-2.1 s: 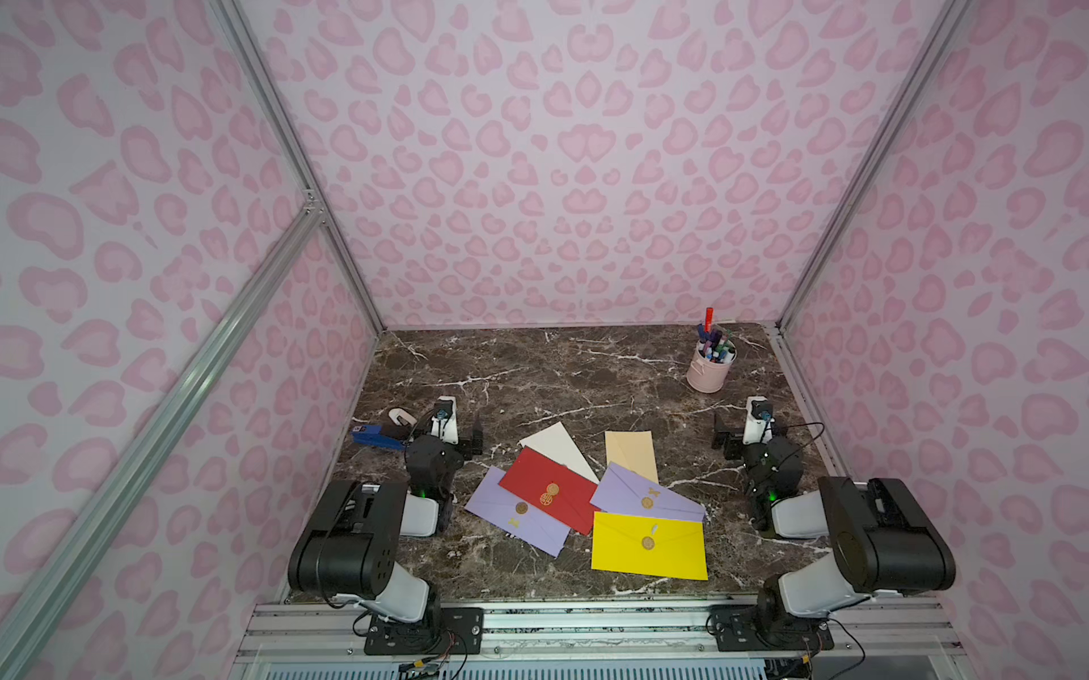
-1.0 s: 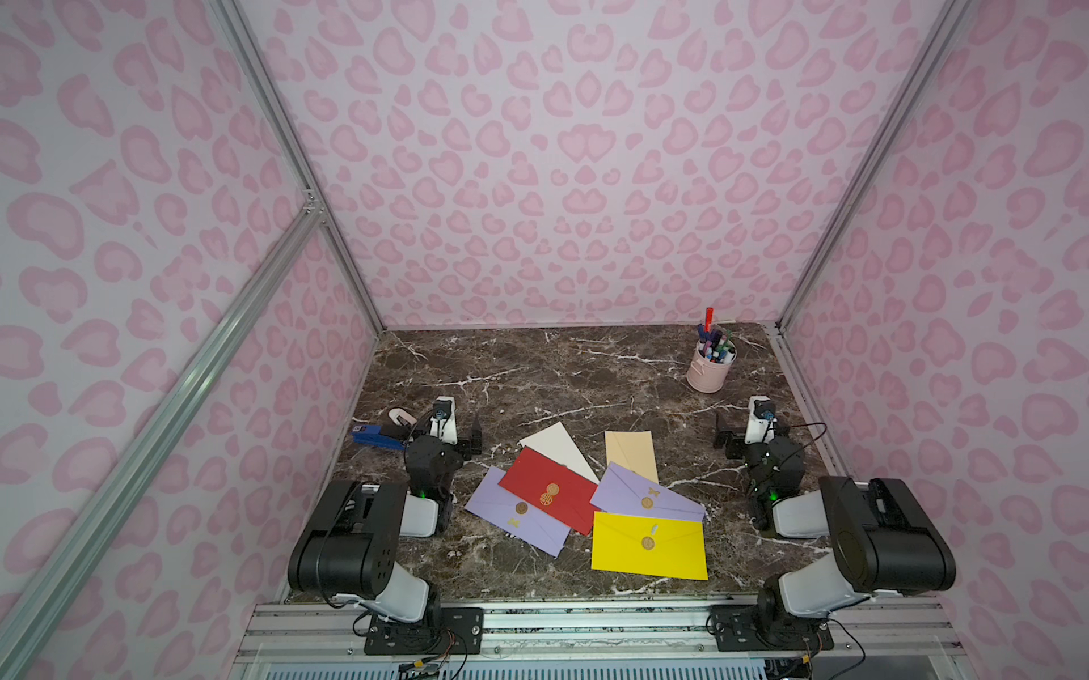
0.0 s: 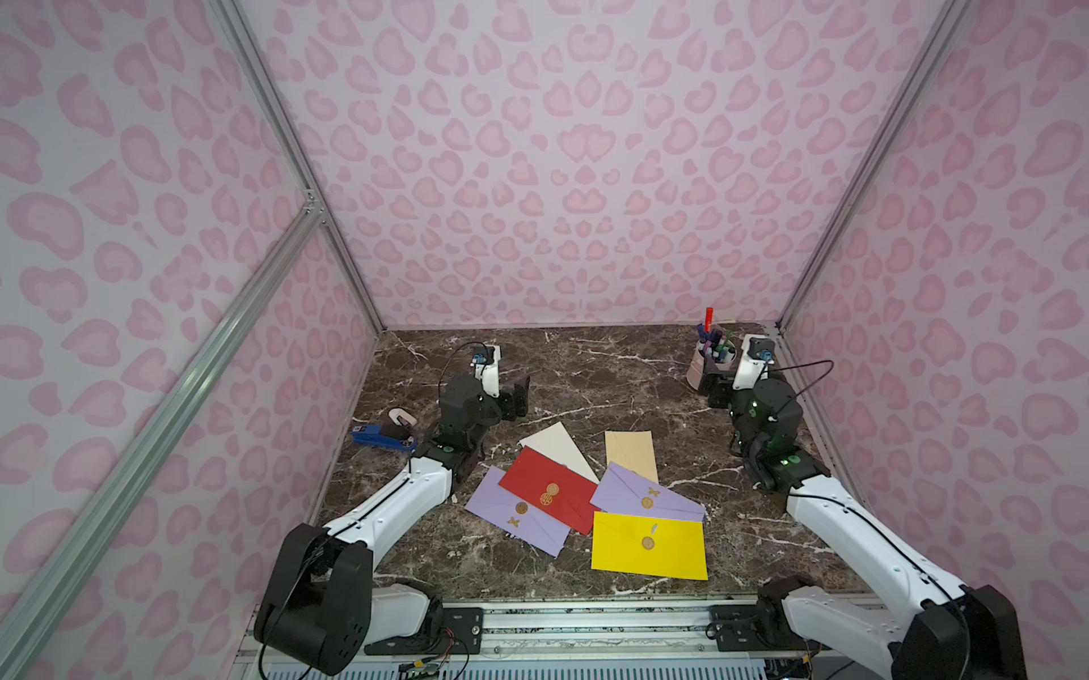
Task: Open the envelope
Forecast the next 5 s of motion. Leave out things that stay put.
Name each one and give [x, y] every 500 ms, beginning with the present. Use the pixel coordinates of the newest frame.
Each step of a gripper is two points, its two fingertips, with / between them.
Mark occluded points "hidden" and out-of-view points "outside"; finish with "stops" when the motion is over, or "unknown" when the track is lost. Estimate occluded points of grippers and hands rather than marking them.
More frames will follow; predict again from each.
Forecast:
robot's left gripper: [491, 372]/[526, 377] [505, 447]/[533, 442] [503, 483]/[531, 471] [505, 490]/[533, 474] [502, 495]/[531, 477] [501, 494]/[531, 475] [506, 486]/[533, 470] [489, 480]/[518, 458] [491, 479]/[519, 458] [486, 484]/[515, 462] [492, 478]/[518, 458]
robot's right gripper: [708, 357]/[751, 360] [587, 443]/[615, 430] [558, 471]/[577, 458] [555, 488]/[573, 475] [554, 491]/[571, 479] [553, 492]/[570, 479] [550, 493]/[566, 480] stops

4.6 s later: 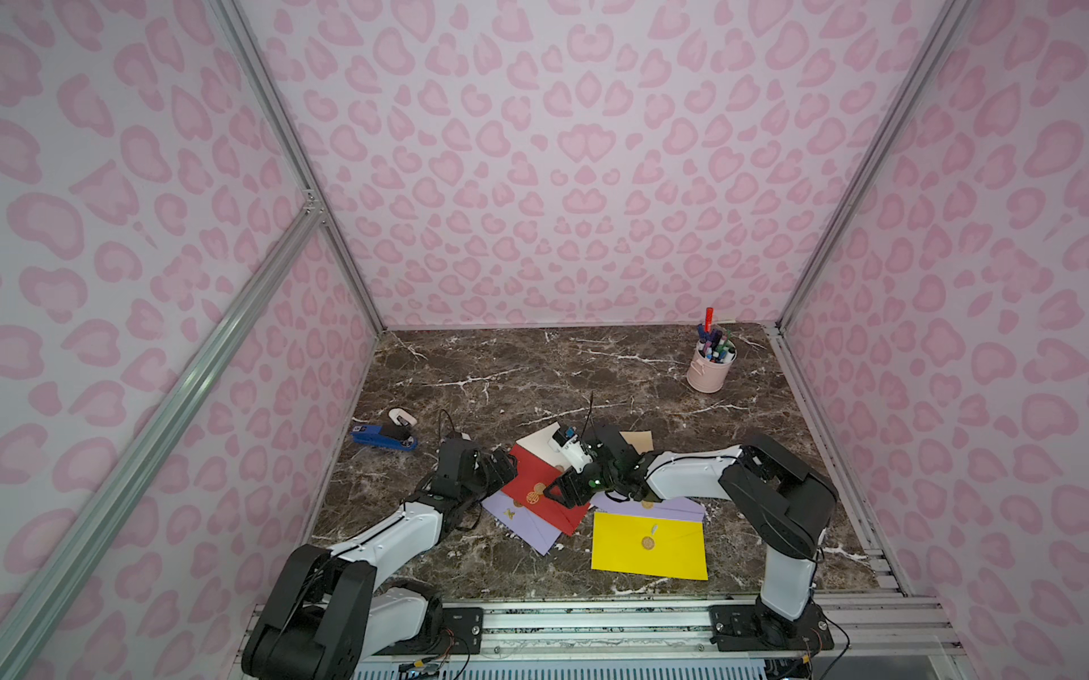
red envelope: [543, 488] [539, 486] [536, 484] [536, 456] [551, 433] [566, 433] [570, 431] [570, 422] [565, 410] [563, 405] [561, 403]
robot's left gripper: [487, 483]/[516, 461] [495, 478]/[520, 459] [514, 469]/[515, 468] [518, 450]/[519, 450] [536, 415]/[537, 415] [554, 422]/[554, 423] [555, 422]/[556, 423] [527, 402]/[553, 414] [518, 414]/[551, 425] [512, 417]/[545, 427] [522, 417]/[554, 429]
robot's right gripper: [546, 496]/[561, 482] [543, 497]/[558, 483] [539, 498]/[554, 483] [544, 485]/[560, 467] [590, 427]/[603, 410] [585, 428]/[590, 412] [576, 432]/[576, 432] [574, 411]/[574, 411] [564, 392]/[564, 392] stops

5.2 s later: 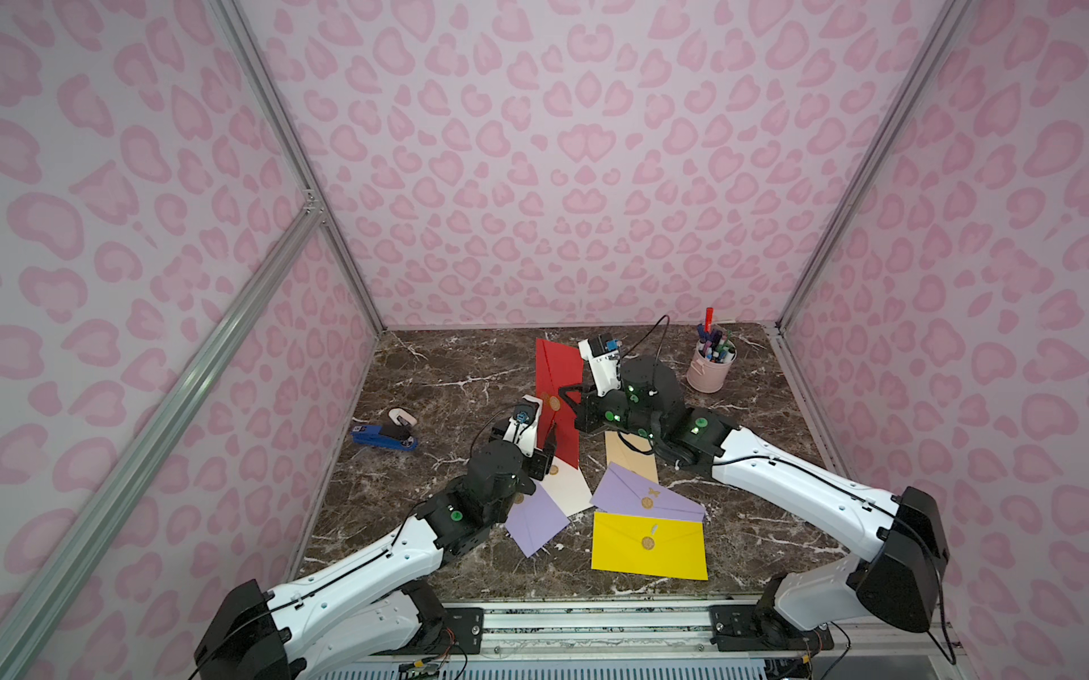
red envelope: [560, 403] [556, 403] [554, 405] [553, 407] [553, 408] [552, 409] [549, 414] [547, 425] [546, 428] [546, 428] [561, 408]
robot's left gripper: [523, 414]/[554, 425] [514, 411]/[547, 420] [508, 410]/[541, 417] [505, 410]/[539, 417] [503, 411]/[536, 417] [502, 411]/[535, 417] [487, 413]/[523, 417] [476, 415]/[514, 416] [463, 420]/[504, 421] [476, 417]/[516, 423] [477, 416]/[522, 430]
robot's right gripper: [559, 391]/[559, 391] [556, 393]/[556, 393] [554, 395]/[554, 395] [553, 396]/[553, 396] [554, 397]/[554, 397] [554, 398]/[554, 398] [556, 404]/[556, 404] [551, 419]/[551, 419] [556, 419]/[556, 419] [553, 424]/[553, 424] [572, 396]/[572, 396]

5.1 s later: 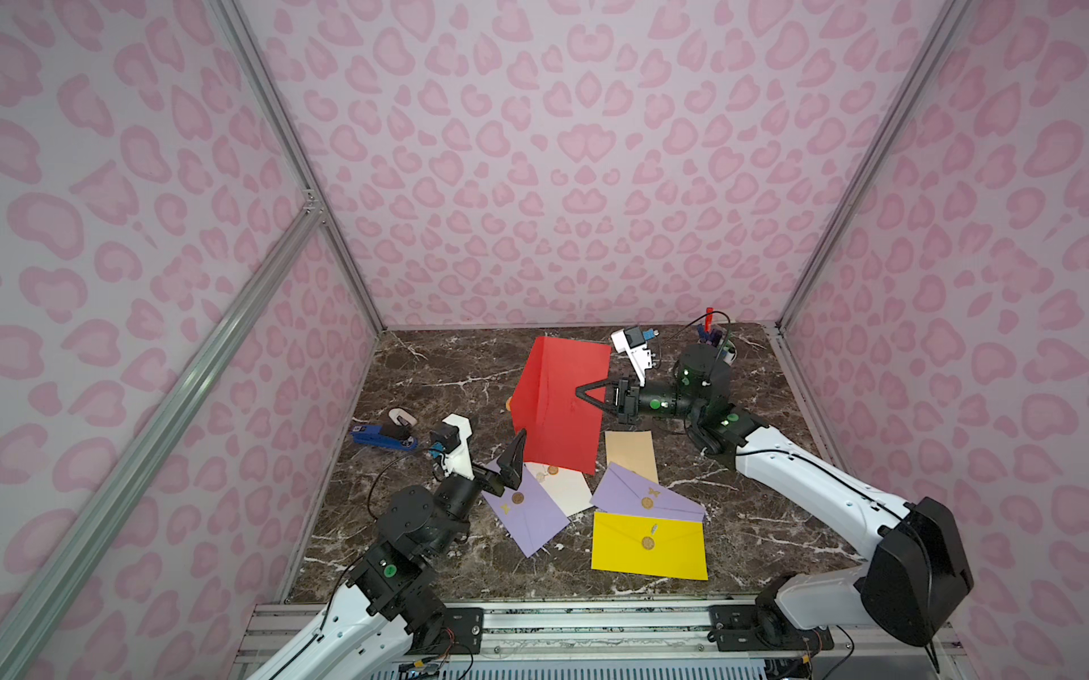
red envelope: [565, 403] [567, 405] [570, 412] [571, 414] [565, 412] [544, 404] [538, 382] [516, 341] [503, 347] [493, 365] [478, 370]
robot's left gripper: [481, 415]/[525, 431] [497, 417]/[539, 438] [524, 418]/[546, 433] [539, 426]/[540, 427] [540, 427]/[541, 427] [544, 427]/[545, 428] [523, 406]/[524, 406] [504, 341]/[505, 342] [492, 344]/[493, 344] [476, 364]/[477, 364] [455, 368]/[456, 368]
robot's right gripper: [576, 391]/[576, 391] [579, 392]/[579, 392] [582, 399]/[582, 399] [582, 400]/[582, 400] [576, 396]/[581, 389] [549, 393]/[556, 388] [570, 383]/[579, 379] [591, 386]/[604, 381] [604, 399]/[617, 395] [614, 400]/[627, 396] [616, 399]/[629, 395]

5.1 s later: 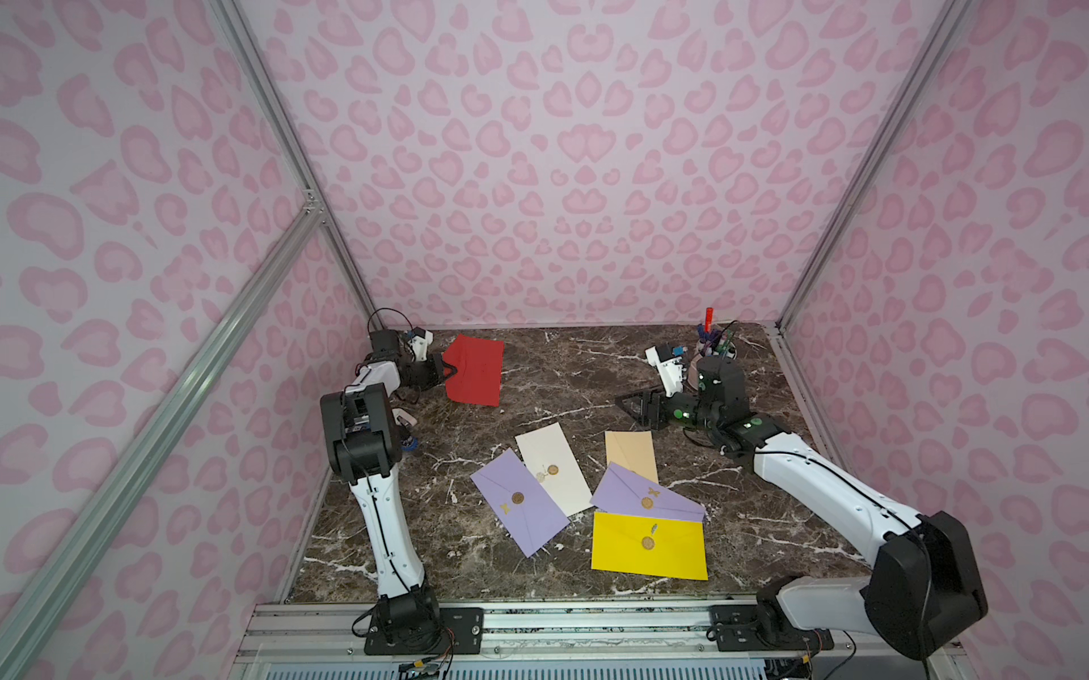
robot's left gripper: [455, 369]/[455, 369] [444, 378]/[456, 372] [422, 341]/[438, 335] [494, 417]/[504, 415] [506, 469]/[511, 467] [502, 484]/[504, 483] stops
robot's right gripper: [616, 400]/[628, 396] [616, 398]/[628, 394] [614, 398]/[627, 394] [574, 448]/[584, 444] [551, 465]/[561, 461] [545, 476]/[555, 472] [547, 489]/[558, 485] [548, 495]/[559, 491] [550, 506]/[561, 501] [544, 509]/[552, 506] [533, 506]/[539, 505]

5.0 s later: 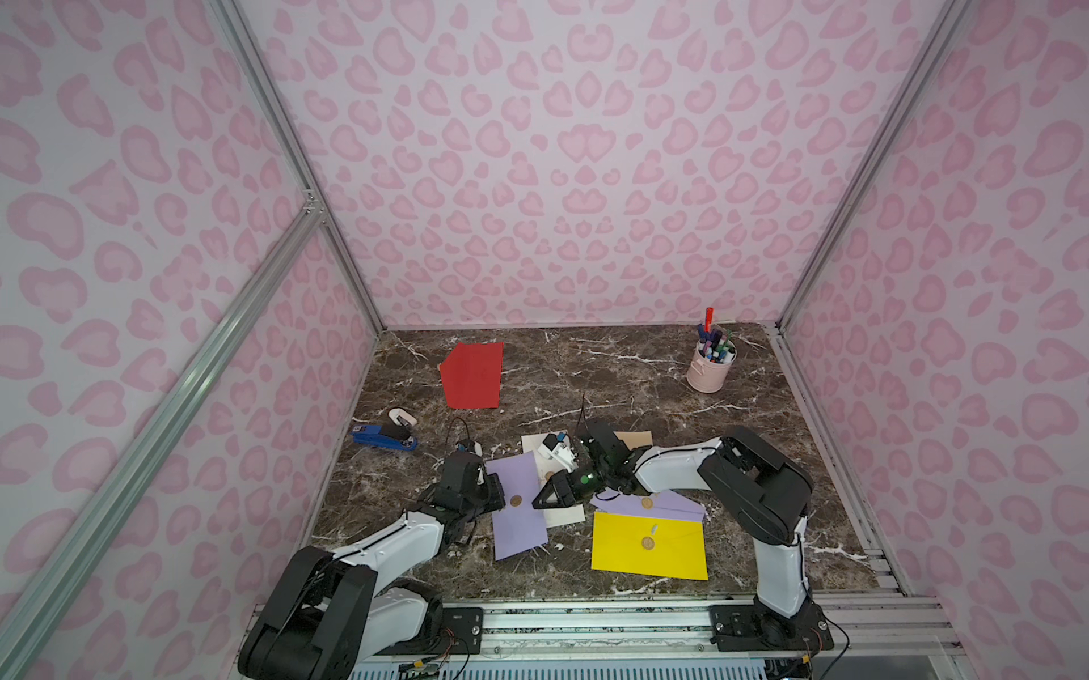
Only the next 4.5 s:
lavender envelope: [516, 505] [516, 505] [516, 503] [531, 457] [546, 439] [560, 435] [558, 438] [560, 442] [558, 441] [563, 431]
robot's left gripper: [497, 488]/[501, 487] [498, 488]/[501, 487] [496, 488]/[504, 486] [482, 442]/[514, 440] [520, 425]/[540, 435] [540, 429]/[545, 434] [544, 433]/[544, 433] [547, 436]/[547, 437] [546, 436]/[547, 436] [531, 422]/[550, 436]
robot's right gripper: [533, 506]/[539, 505] [528, 503]/[532, 502] [528, 502]/[528, 502] [536, 462]/[536, 462] [576, 433]/[576, 433] [577, 442]/[577, 442] [574, 447]/[574, 444] [568, 432]/[568, 428] [564, 425]/[564, 425] [569, 416]/[569, 416]

